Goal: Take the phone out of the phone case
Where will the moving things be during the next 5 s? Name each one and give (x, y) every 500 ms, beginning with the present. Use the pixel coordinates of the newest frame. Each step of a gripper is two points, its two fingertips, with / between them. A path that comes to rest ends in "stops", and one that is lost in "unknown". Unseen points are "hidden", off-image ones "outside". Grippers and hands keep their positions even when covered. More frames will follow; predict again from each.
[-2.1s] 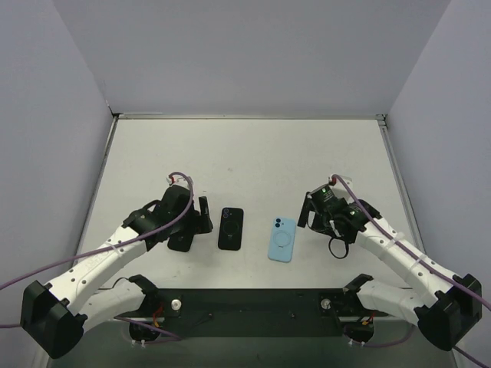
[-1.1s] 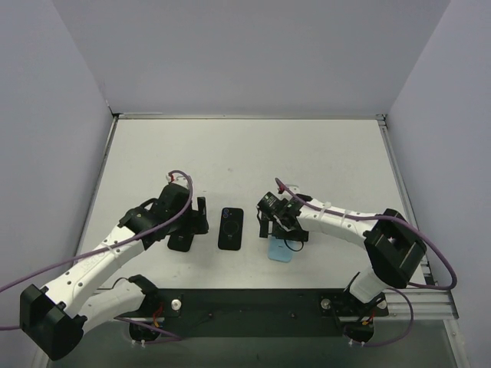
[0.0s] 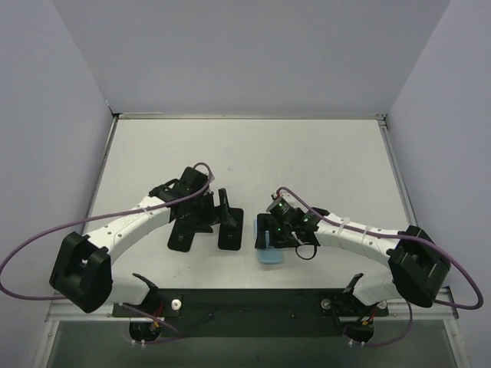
light blue phone case: (268, 241) (262, 245) (258, 247) (253, 247) (249, 247) hidden hidden hidden (273, 208) (255, 210) (252, 211)
phone with black screen: (268, 241) (262, 245) (258, 247) (253, 247) (249, 247) hidden hidden hidden (272, 208) (255, 210) (252, 211)
robot's left gripper: (213, 231)/(234, 224) (234, 239)/(251, 229) (248, 241)/(255, 237) (247, 239)/(249, 238) (239, 235)/(241, 233) (235, 239)/(238, 237) (238, 237)/(246, 232) (245, 218)/(260, 207) (246, 213)/(254, 204) (255, 209)/(257, 202) (255, 207)/(257, 202)
robot's right gripper: (258, 246)/(278, 246) (251, 252)/(270, 250) (247, 255)/(266, 251) (246, 250)/(272, 240) (244, 257)/(262, 248) (242, 258)/(252, 252) (251, 253)/(255, 250) (275, 237)/(279, 236) (267, 218)/(269, 218) (253, 221)/(255, 222) (251, 220)/(252, 222)

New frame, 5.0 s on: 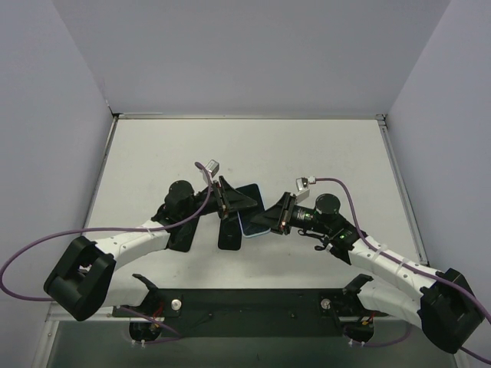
light blue phone case: (252, 211) (252, 213) (252, 207) (242, 197) (239, 193) (233, 178) (215, 142) (197, 127) (198, 129) (213, 137) (218, 139)
phone with black screen: (252, 211) (252, 213) (252, 207) (242, 197) (239, 193) (233, 178) (215, 142) (197, 127) (198, 129) (213, 137) (218, 139)
robot's left gripper: (255, 207)/(257, 202) (257, 205)/(258, 197) (257, 197)/(257, 196) (244, 186)/(244, 184) (242, 185)/(242, 183) (239, 168)/(239, 166) (218, 129)/(217, 128) (197, 111)/(195, 110) (195, 110)/(192, 109) (217, 122)/(215, 121) (223, 126)/(221, 124)
robot's right gripper: (251, 220)/(252, 222) (252, 222)/(252, 224) (250, 217)/(251, 221) (258, 215)/(263, 222) (251, 210)/(251, 211) (250, 192)/(249, 195) (234, 153)/(230, 157) (214, 139)/(209, 144) (212, 140)/(207, 145) (229, 153)/(224, 156) (234, 156)/(233, 159)

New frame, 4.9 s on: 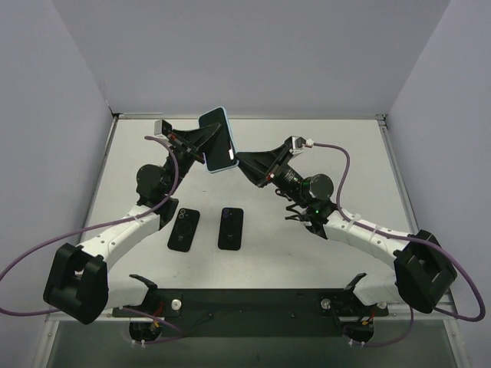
light blue phone case: (218, 140) (217, 137) (214, 132) (219, 137) (223, 145) (267, 183) (302, 205) (300, 226) (299, 227) (296, 224) (293, 221)
phone with black screen: (218, 140) (217, 137) (214, 132) (219, 137) (223, 145) (266, 183) (300, 205) (299, 225) (298, 226) (296, 223) (292, 220)
robot's left gripper: (223, 126)/(221, 124) (222, 124)/(220, 122) (216, 116)/(213, 114) (225, 124)/(223, 122) (225, 131)/(224, 129) (256, 187)/(252, 171) (250, 198)/(254, 184) (249, 203)/(254, 189) (247, 207)/(254, 193) (247, 218)/(256, 204) (248, 221)/(258, 209)
robot's right gripper: (234, 155)/(232, 158) (233, 153)/(233, 155) (225, 141)/(226, 145) (222, 151)/(225, 155) (225, 156)/(225, 158) (273, 184)/(274, 186) (306, 211)/(310, 212) (299, 233)/(306, 234) (296, 235)/(302, 236) (295, 233)/(298, 233) (291, 232)/(295, 232)

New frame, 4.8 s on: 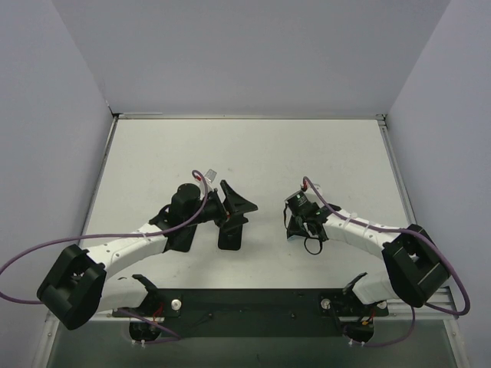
light blue phone case: (295, 222) (290, 220) (281, 221) (275, 222) (274, 223) (272, 224) (269, 225) stops
phone with black screen: (294, 221) (290, 219) (281, 221) (274, 222) (273, 223) (271, 224) (269, 225) stops
robot's left gripper: (247, 219)/(257, 207) (249, 224)/(261, 213) (254, 227)/(268, 218) (261, 223)/(275, 217) (262, 222)/(273, 217) (261, 224)/(271, 218) (260, 226)/(268, 221) (256, 226)/(266, 222) (257, 226)/(266, 223) stops
robot's right gripper: (292, 232)/(296, 233) (289, 230)/(292, 231) (274, 234)/(278, 234) (270, 237)/(273, 237) (270, 237)/(273, 237) (268, 238)/(271, 238) (265, 239)/(268, 239) stops

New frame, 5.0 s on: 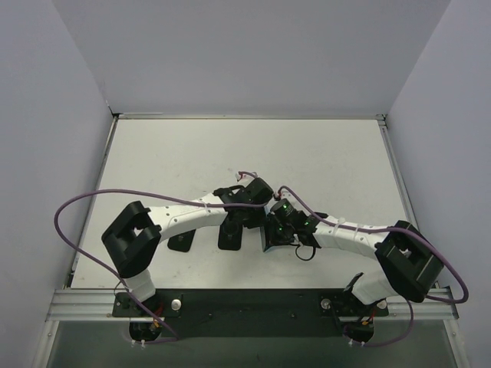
light blue phone case: (269, 228) (273, 233) (286, 233) (290, 231) (290, 230) (290, 230) (290, 230) (292, 236) (312, 212) (336, 185) (356, 169)
phone with black screen: (269, 228) (272, 232) (285, 232) (289, 230) (288, 229) (288, 229) (287, 228) (278, 228) (263, 217) (261, 201) (283, 183)
robot's left gripper: (261, 224)/(264, 224) (264, 230)/(267, 230) (228, 246)/(245, 244) (242, 240)/(257, 247) (264, 233)/(280, 242) (266, 230)/(280, 238) (277, 230)/(280, 232) (268, 231)/(269, 231) (247, 210)/(248, 210) (253, 201)/(254, 201) (274, 177)/(275, 177)
robot's right gripper: (266, 242)/(269, 241) (271, 248)/(274, 248) (282, 243)/(285, 244) (284, 239)/(288, 241) (283, 242)/(286, 244) (283, 242)/(286, 243) (282, 236)/(285, 238) (283, 245)/(286, 246) (298, 235)/(301, 236) (330, 192)/(333, 194) (348, 162)/(357, 179)

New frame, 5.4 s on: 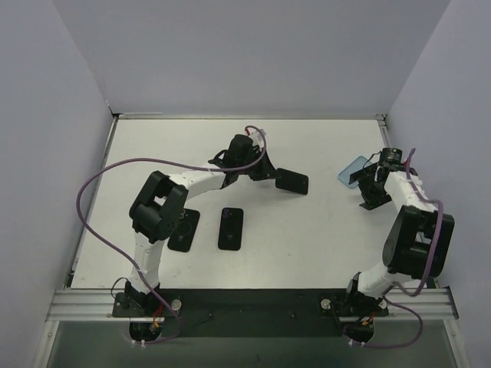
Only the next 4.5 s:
phone in black case: (231, 228) (231, 228) (231, 228) (231, 228) (231, 228) (242, 232) (256, 236) (258, 235) (261, 231) (267, 222)
robot's left gripper: (278, 176)/(278, 176) (265, 178)/(279, 178) (224, 188)/(246, 189) (213, 228)/(237, 232) (219, 229)/(242, 233) (227, 235)/(247, 237) (247, 238)/(265, 238) (250, 241)/(268, 240) (252, 234)/(270, 233) (249, 226)/(261, 221)
robot's right gripper: (350, 185)/(361, 205) (331, 204)/(348, 221) (314, 216)/(337, 227) (285, 226)/(309, 229) (285, 222)/(310, 225) (291, 225)/(315, 233) (274, 222)/(292, 234) (264, 228)/(269, 231) (267, 215)/(269, 217) (272, 210)/(273, 211)

